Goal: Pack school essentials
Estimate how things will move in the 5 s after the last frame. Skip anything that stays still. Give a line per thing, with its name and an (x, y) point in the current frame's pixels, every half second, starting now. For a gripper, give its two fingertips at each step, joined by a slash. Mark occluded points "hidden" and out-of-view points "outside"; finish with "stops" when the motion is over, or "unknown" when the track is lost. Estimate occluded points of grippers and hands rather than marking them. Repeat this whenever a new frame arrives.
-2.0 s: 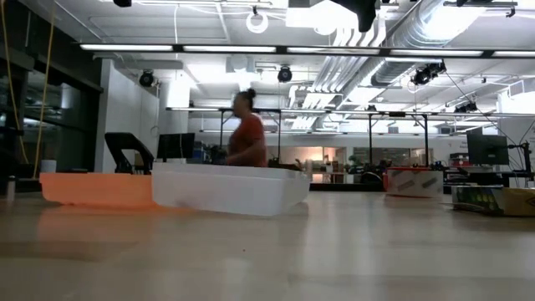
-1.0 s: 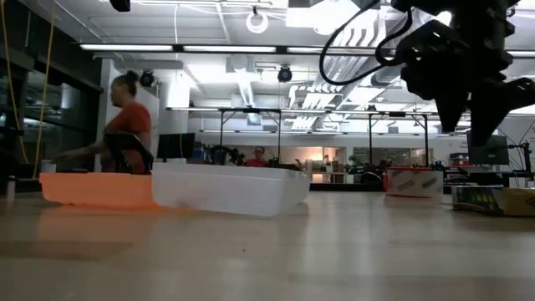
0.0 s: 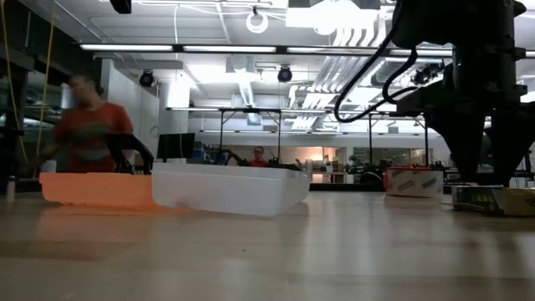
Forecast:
translucent pencil case with orange lid: (177, 190) (177, 190) (177, 190) (177, 190) (177, 190) (177, 190) (177, 190) (196, 190) (216, 190) (238, 190) (257, 189)
flat yellow colored pencil box: (497, 201) (497, 201) (502, 201) (456, 170) (297, 32) (265, 3) (266, 54) (279, 98) (292, 141) (304, 168) (315, 171)
robot's right gripper: (466, 183)/(496, 184) (464, 198)/(490, 199) (488, 199)/(490, 199) (427, 143)/(427, 143) (302, 2)/(302, 2) outside (267, 34)/(267, 34) (252, 113)/(252, 113) (279, 139)/(279, 139) (289, 147)/(289, 147) (296, 150)/(296, 150)

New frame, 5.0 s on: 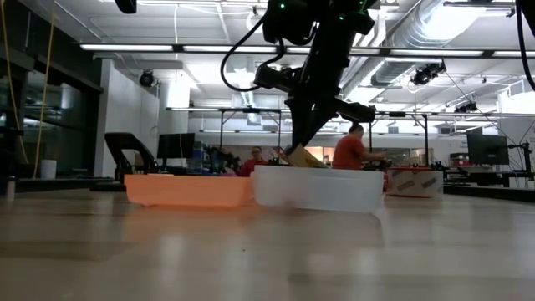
robot's left gripper: outside outside outside outside outside outside outside (207, 80)/(215, 76) (205, 155)/(215, 155) (199, 176)/(208, 178) (203, 177)/(203, 177)
robot's right gripper: (296, 150)/(296, 150) (295, 150)/(298, 151) (260, 108)/(277, 116) (323, 107)/(335, 114) outside/(310, 8) outside/(311, 3) stops

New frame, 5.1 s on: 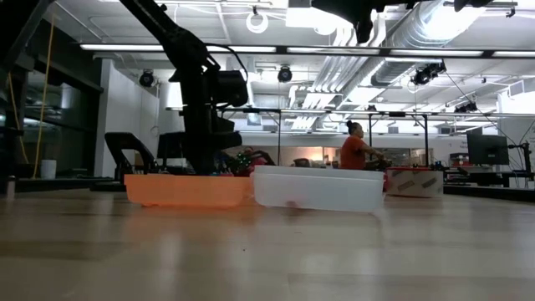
yellow and green crayon box: hidden (205, 176) hidden hidden hidden hidden hidden (213, 178) (221, 119) hidden hidden
robot's left gripper: (203, 177)/(203, 177) (204, 168)/(204, 168) (211, 159)/(211, 159) (207, 163)/(216, 164) (206, 175)/(217, 177) (207, 175)/(213, 176) (202, 179)/(209, 181) (205, 178)/(205, 178) (218, 111)/(218, 111) (228, 6)/(228, 6) outside
robot's right gripper: outside/(311, 4) outside/(311, 4) outside/(311, 4) outside/(311, 4) outside/(311, 5) outside/(311, 5) outside/(312, 7) outside/(312, 8) outside/(312, 8) outside/(311, 4) outside

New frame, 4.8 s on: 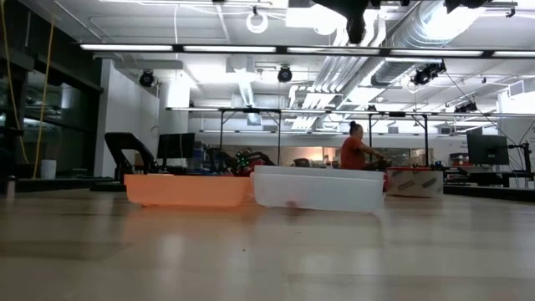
yellow and green crayon box: hidden hidden hidden hidden hidden hidden hidden (296, 2) (303, 11) (314, 63) (312, 117)
robot's right gripper: outside outside outside outside outside outside outside outside outside (309, 51)/(314, 58) (320, 110)/(324, 110)

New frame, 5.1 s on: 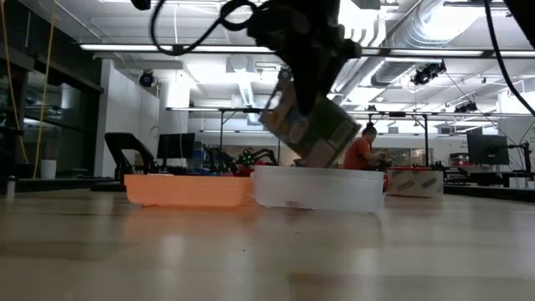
translucent pencil case with orange lid: (257, 189) (257, 189) (264, 189) (271, 190) stops
yellow and green crayon box: (311, 127) (319, 137) (330, 148) (335, 154) (331, 157) (329, 165) (331, 177) (334, 188) stops
robot's right gripper: (310, 113)/(314, 112) (322, 130)/(327, 128) (325, 135)/(330, 133) (332, 143)/(337, 140) (331, 147)/(347, 139) (318, 124)/(333, 122) (364, 87)/(367, 91) (318, 17)/(322, 41) (304, 2)/(304, 22) (286, 98)/(287, 99) (280, 149)/(280, 149)

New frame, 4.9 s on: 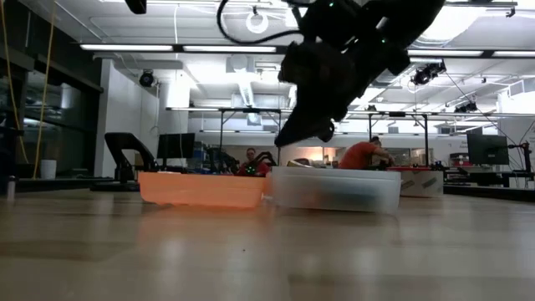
translucent pencil case with orange lid: (272, 190) (272, 190) (278, 189) (283, 188) stops
yellow and green crayon box: (334, 188) (334, 188) (342, 190) (348, 191) stops
robot's left gripper: outside outside outside outside outside outside outside (96, 26)/outside (0, 112)/outside outside outside
robot's right gripper: (277, 144)/(277, 144) (287, 159)/(287, 159) (296, 163)/(296, 163) (292, 142)/(292, 142) outside outside outside outside outside stops

